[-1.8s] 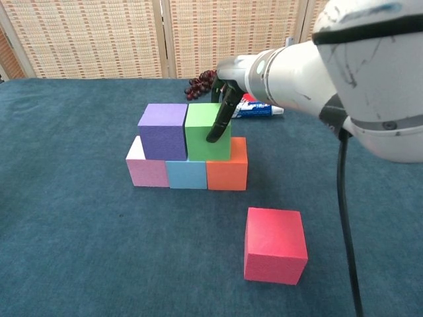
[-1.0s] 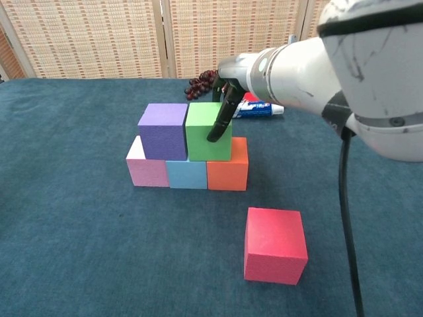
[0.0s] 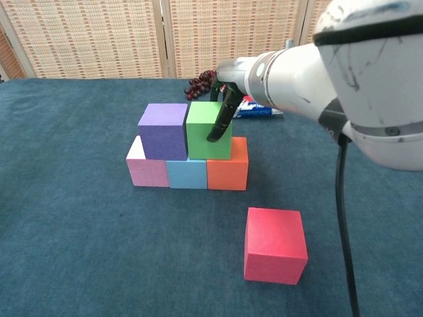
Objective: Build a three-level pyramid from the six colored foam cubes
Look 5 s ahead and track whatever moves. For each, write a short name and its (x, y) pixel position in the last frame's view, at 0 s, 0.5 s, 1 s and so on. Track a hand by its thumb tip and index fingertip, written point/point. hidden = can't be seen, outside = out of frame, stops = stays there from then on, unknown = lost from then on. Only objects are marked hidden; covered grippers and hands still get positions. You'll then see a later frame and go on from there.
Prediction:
red foam cube: (274, 246) (274, 246) (274, 246) (274, 246) (274, 246) (274, 246) (274, 246) (274, 246) (274, 246) (275, 244) (258, 206)
left robot hand: outside outside outside outside outside (0, 135)/(8, 68) (6, 135)/(40, 71) (101, 201)/(158, 144) (199, 257)/(265, 190) (255, 263)/(303, 205) (243, 224)/(281, 179)
right robot hand: (210, 139)/(213, 108) (211, 140)/(212, 108) (210, 140)/(213, 108) (208, 142)/(210, 106) (211, 144)/(209, 99) (222, 145)/(213, 89) (264, 103)/(256, 48) (335, 79)/(328, 22) (380, 82)/(375, 27) (387, 89)/(382, 37) (400, 87)/(396, 33)

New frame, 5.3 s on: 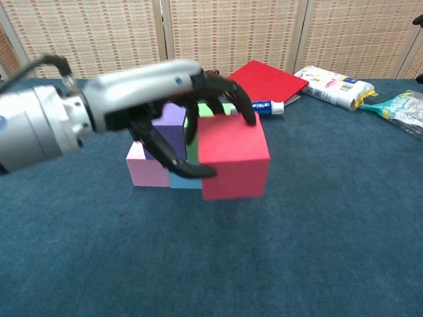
red foam cube: (233, 157) (202, 90) (187, 76) (186, 84) (186, 86) (185, 91) (183, 93) (182, 92) (183, 93) (184, 94) (187, 90)
left robot hand: (215, 172)/(253, 124) (186, 95)/(219, 57) (172, 76)/(205, 47) (171, 83)/(206, 56) (170, 84)/(205, 59) (168, 89)/(202, 64) (166, 92)/(200, 66) (164, 90)/(199, 64) (166, 91)/(200, 66) (166, 94)/(202, 68) (161, 101)/(206, 64)

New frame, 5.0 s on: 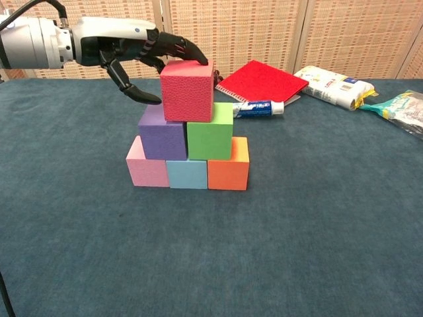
red foam cube: (187, 90) (190, 90) (190, 90) (190, 91) (193, 85) (183, 78) (178, 76) (183, 82) (185, 87) (184, 90) (184, 93)
left robot hand: (161, 101)/(206, 64) (159, 100)/(209, 54) (164, 93)/(207, 57) (172, 87)/(207, 60) (180, 80)/(207, 56) (174, 74)/(196, 50) (173, 72)/(192, 44) (180, 79)/(197, 47) (182, 85)/(198, 53) (181, 88)/(198, 55) (181, 92)/(198, 55)

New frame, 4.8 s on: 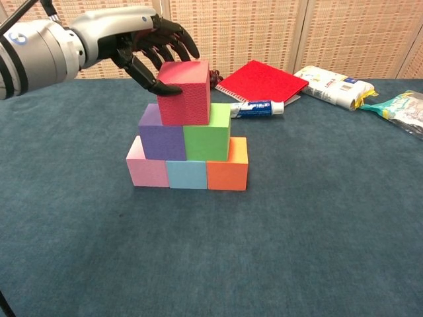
left robot hand: (181, 90)/(198, 57) (181, 94)/(200, 52) (180, 102)/(203, 42) (147, 69)/(169, 6) (108, 99)/(129, 41) (122, 122)/(142, 66) (139, 131)/(158, 77) (144, 132)/(162, 78) stops
right robot hand: outside outside outside outside (380, 73)/(365, 17) (312, 96)/(301, 47) (255, 116)/(249, 70) (239, 124)/(235, 78) (233, 126)/(230, 81) stops

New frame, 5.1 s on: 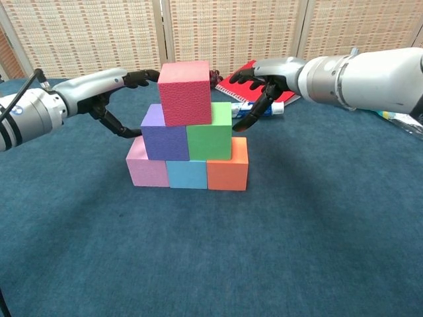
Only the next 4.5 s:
left robot hand: (145, 132)/(163, 78) (143, 131)/(163, 77) (143, 132)/(162, 79) (108, 141)/(126, 90) (121, 159)/(139, 110) (130, 162)/(147, 114) (130, 162)/(147, 113) (130, 162)/(147, 112) (106, 147)/(124, 94) (3, 114)/(12, 48)
right robot hand: (233, 129)/(230, 82) (231, 131)/(227, 84) (243, 127)/(239, 79) (278, 135)/(268, 85) (259, 150)/(250, 102) (245, 153)/(238, 105) (247, 152)/(239, 104) (251, 153)/(242, 103) (266, 141)/(252, 90) (379, 92)/(371, 20)

